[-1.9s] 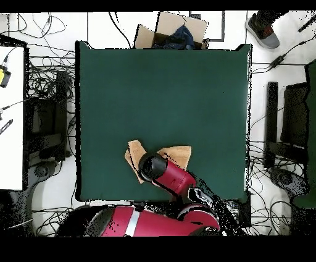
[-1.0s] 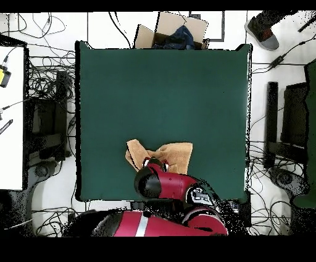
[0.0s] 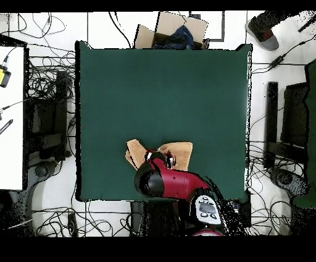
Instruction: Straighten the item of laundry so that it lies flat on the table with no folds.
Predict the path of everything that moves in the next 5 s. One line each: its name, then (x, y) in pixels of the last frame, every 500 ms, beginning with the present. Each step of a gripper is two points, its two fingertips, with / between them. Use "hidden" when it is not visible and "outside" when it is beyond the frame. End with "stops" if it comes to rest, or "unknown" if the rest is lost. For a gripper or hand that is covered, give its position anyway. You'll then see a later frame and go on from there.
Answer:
gripper: (158, 148)/(167, 150) (158, 147)/(167, 149) (154, 148)/(164, 150) (150, 151)/(159, 152) (144, 152)/(153, 153) (136, 157)/(145, 159) (127, 164)/(137, 166) (132, 174)/(141, 177) (138, 173)/(147, 177) (144, 167)/(153, 171) (145, 162)/(153, 167)

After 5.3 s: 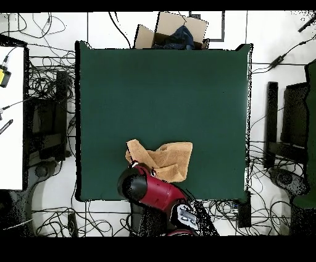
gripper: (141, 164)/(150, 168) (137, 166)/(146, 170) (135, 168)/(144, 172) (139, 172)/(148, 175) (142, 173)/(151, 177) (145, 178)/(154, 182) (146, 180)/(155, 183) (149, 177)/(157, 181) (152, 177)/(160, 181) (153, 177)/(161, 181) (156, 175)/(164, 179)

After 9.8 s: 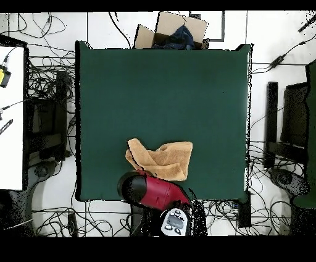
gripper: (148, 176)/(157, 179) (146, 172)/(155, 175) (148, 166)/(157, 169) (153, 160)/(162, 163) (156, 150)/(165, 154) (156, 145)/(165, 148) (156, 144)/(165, 147) (156, 142)/(164, 145) (156, 144)/(164, 147) (155, 146)/(164, 149) (156, 148)/(164, 151)

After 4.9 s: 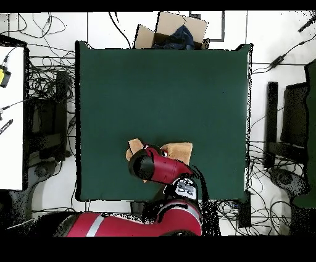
tan towel: (160, 162) (161, 163) (161, 163) (161, 163) (161, 163) (161, 163) (161, 164) (160, 165) (159, 166) (157, 168) (157, 169)
gripper: (155, 147)/(164, 150) (156, 149)/(164, 152) (156, 150)/(163, 153) (160, 154)/(160, 154) (159, 154)/(159, 154) (149, 162)/(149, 162) (139, 167)/(139, 167) (138, 171)/(138, 171) (137, 171)/(137, 171) (131, 178)/(131, 178) (119, 200)/(119, 200)

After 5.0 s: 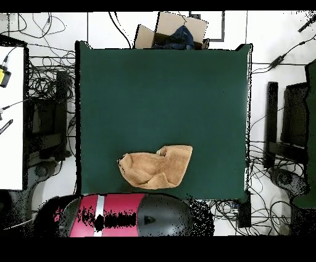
gripper: (120, 198)/(120, 198) (115, 215)/(115, 215) (118, 216)/(118, 216) (123, 207)/(123, 207) (127, 191)/(127, 191) (135, 178)/(135, 178) (138, 168)/(138, 168) (136, 159)/(136, 159) (134, 156)/(134, 156) (137, 161)/(137, 161) (138, 161)/(138, 161)

